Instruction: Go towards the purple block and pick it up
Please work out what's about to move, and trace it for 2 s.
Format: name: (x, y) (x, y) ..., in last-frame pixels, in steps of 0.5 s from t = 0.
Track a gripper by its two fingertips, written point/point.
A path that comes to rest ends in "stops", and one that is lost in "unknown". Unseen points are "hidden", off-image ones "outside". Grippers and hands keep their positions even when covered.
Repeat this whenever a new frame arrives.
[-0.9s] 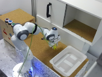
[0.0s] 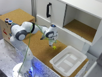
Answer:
gripper: (53, 45)/(56, 41) (51, 40)/(52, 37) (51, 41)/(52, 38) (52, 41)/(51, 38) (51, 42)/(50, 38)

